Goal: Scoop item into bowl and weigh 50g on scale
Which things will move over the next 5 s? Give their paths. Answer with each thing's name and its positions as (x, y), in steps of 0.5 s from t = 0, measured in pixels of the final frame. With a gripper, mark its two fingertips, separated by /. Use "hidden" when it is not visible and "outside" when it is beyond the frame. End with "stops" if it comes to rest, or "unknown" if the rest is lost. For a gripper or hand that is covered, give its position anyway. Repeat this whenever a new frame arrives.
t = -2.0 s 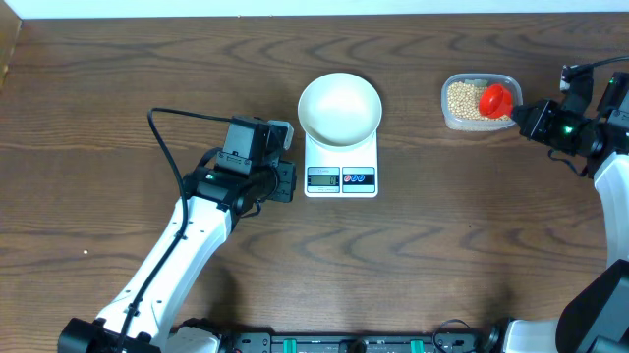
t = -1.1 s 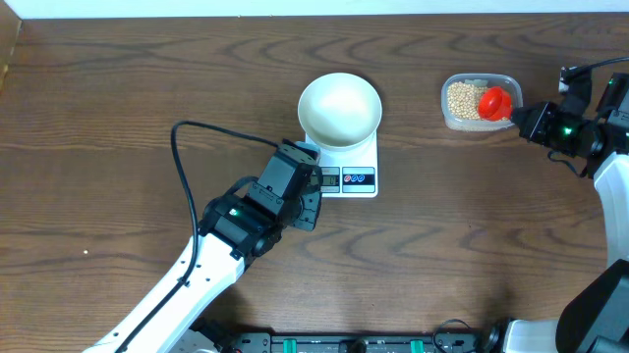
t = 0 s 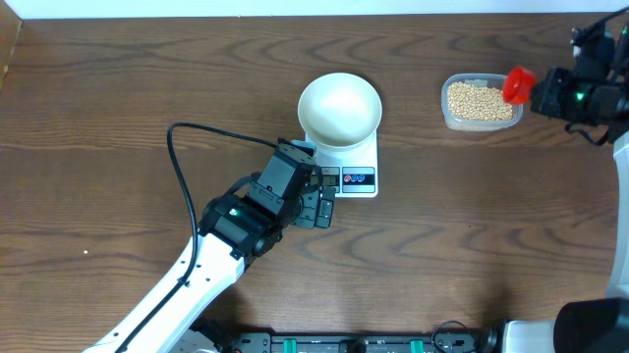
red measuring scoop: (519, 85) (512, 92) (506, 100) (495, 102) (483, 102) (490, 104) (490, 105) (489, 104) (494, 105) (498, 100) (500, 91)
robot's right gripper: (534, 89)/(534, 89) (534, 78)/(534, 78) (513, 95)/(513, 95) (494, 103)/(494, 103) (478, 109)/(478, 109) (503, 112)/(503, 112) (497, 118)/(497, 118) (495, 117)/(495, 117) (508, 121)/(508, 121) (512, 116)/(512, 116) (522, 107)/(522, 107)

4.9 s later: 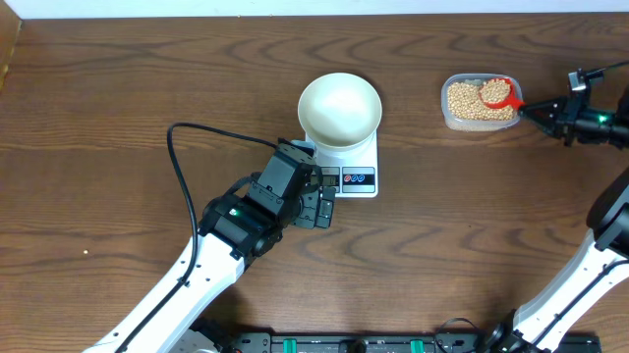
red measuring scoop: (499, 94) (502, 79) (493, 72) (449, 73) (404, 73) (369, 77) (354, 91) (348, 98) (344, 94) (355, 85) (366, 72)
robot's right gripper: (521, 110)/(521, 110) (525, 98)/(525, 98) (515, 92)/(515, 92) (476, 87)/(476, 87) (427, 89)/(427, 89) (384, 97)/(384, 97) (371, 105)/(371, 105) (360, 105)/(360, 105) (363, 99)/(363, 99) (374, 92)/(374, 92) (397, 79)/(397, 79)

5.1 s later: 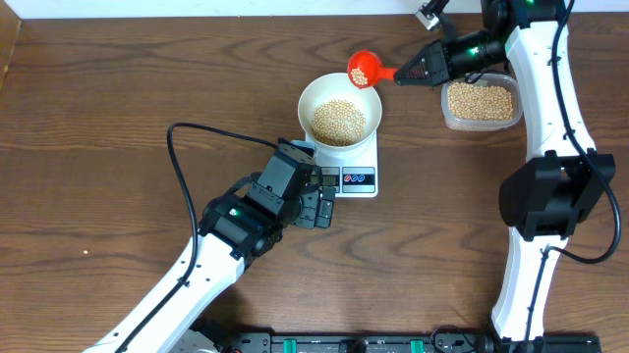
red measuring scoop: (368, 70) (364, 68) (356, 79) (349, 90) (341, 94) (366, 73) (393, 50) (443, 54) (509, 76) (504, 98) (491, 102)
robot's right gripper: (396, 77)/(396, 77) (393, 77)/(393, 77) (384, 84)/(384, 84) (378, 93)/(378, 93) (358, 102)/(358, 102) (356, 92)/(356, 92) (382, 66)/(382, 66) (502, 65)/(502, 65) (521, 86)/(521, 86) (511, 106)/(511, 106) (494, 114)/(494, 114)

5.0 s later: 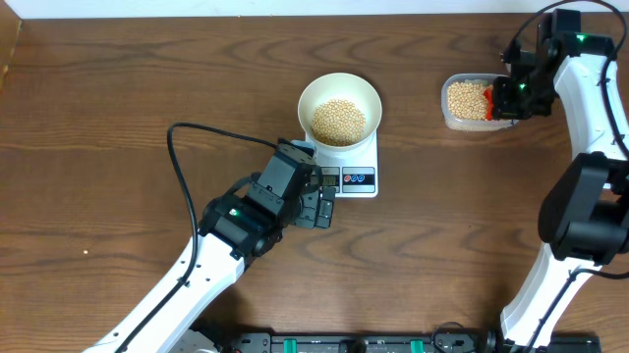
red measuring scoop: (491, 102) (504, 99) (496, 84) (460, 80) (405, 81) (351, 83) (352, 87) (352, 91) (346, 93) (343, 92) (351, 84)
robot's right gripper: (494, 114)/(494, 114) (515, 107)/(515, 107) (514, 100)/(514, 100) (487, 81)/(487, 81) (418, 77)/(418, 77) (375, 93)/(375, 93) (367, 102)/(367, 102) (368, 99)/(368, 99) (362, 103)/(362, 103) (357, 105)/(357, 105) (373, 94)/(373, 94)

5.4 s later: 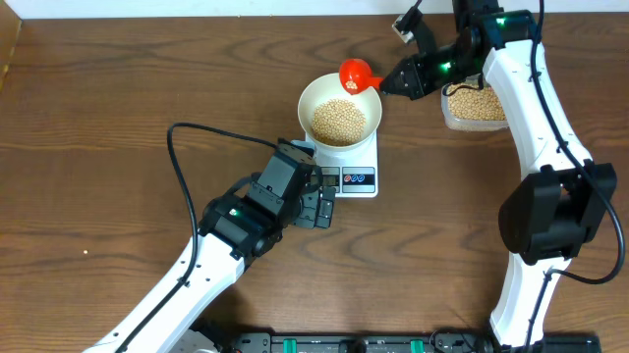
red measuring scoop: (358, 76) (355, 76) (420, 53) (484, 65) hidden (425, 32) (380, 59) (345, 76) (347, 82) (346, 83) (345, 89)
robot's right gripper: (382, 87)/(382, 87) (380, 87)/(380, 87) (448, 68)/(448, 68) (523, 81)/(523, 81) (513, 79)/(513, 79) (484, 62)/(484, 62) (377, 75)/(377, 75) (361, 89)/(361, 89) (362, 94)/(362, 94) (361, 95)/(361, 95) (361, 99)/(361, 99)

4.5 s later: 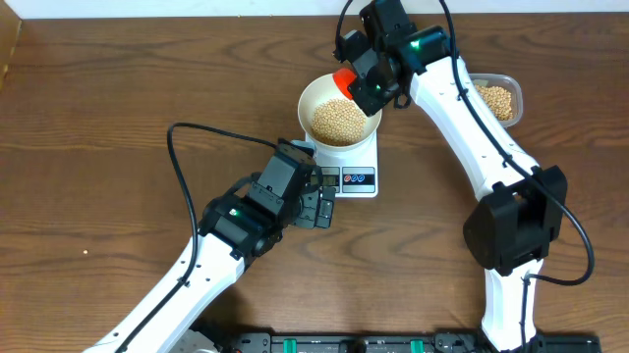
red measuring scoop: (346, 83) (345, 89) (343, 94) (336, 104) (331, 108) (341, 99) (360, 80) (383, 59) (409, 54) hidden hidden
robot's right gripper: (361, 95)/(361, 95) (361, 99)/(361, 99) (359, 104)/(359, 104) (349, 113)/(349, 113) (342, 120)/(342, 120) (367, 104)/(367, 104) (381, 86)/(381, 86) (409, 72)/(409, 72) (476, 71)/(476, 71) (531, 91)/(531, 91) (520, 90)/(520, 90)

